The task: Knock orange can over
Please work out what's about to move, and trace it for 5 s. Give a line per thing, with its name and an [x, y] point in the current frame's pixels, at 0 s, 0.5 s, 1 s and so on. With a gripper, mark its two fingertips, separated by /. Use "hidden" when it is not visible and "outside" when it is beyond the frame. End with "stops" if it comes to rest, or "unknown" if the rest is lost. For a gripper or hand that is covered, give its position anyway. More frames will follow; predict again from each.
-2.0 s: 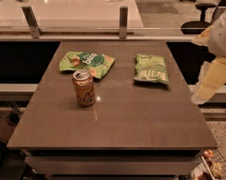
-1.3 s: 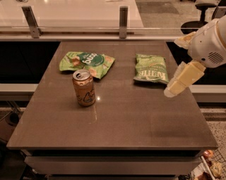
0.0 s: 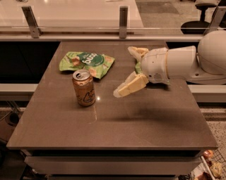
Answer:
robot gripper: [115, 95]/[129, 49] [106, 98]/[118, 52] [102, 97]/[113, 52] [95, 96]/[107, 54] [89, 95]/[101, 55] [82, 102]/[96, 61] [78, 99]/[91, 68] [76, 94]/[86, 74] [75, 93]/[85, 75] stops

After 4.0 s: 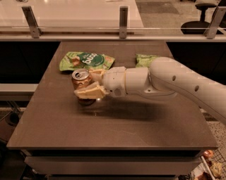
orange soda can: [84, 88] [83, 88] [83, 88] [84, 88] [86, 86] [87, 84] [87, 87] [86, 89] [85, 91] [83, 93] [81, 93]
robot gripper: [75, 93]/[85, 75] [74, 93]/[84, 75] [75, 94]/[85, 75] [74, 94]/[84, 75] [76, 92]/[86, 73] [77, 91]/[87, 72] [77, 94]/[87, 75] [76, 98]/[87, 78] [74, 100]/[85, 81] [72, 101]/[82, 84] [71, 102]/[80, 85]

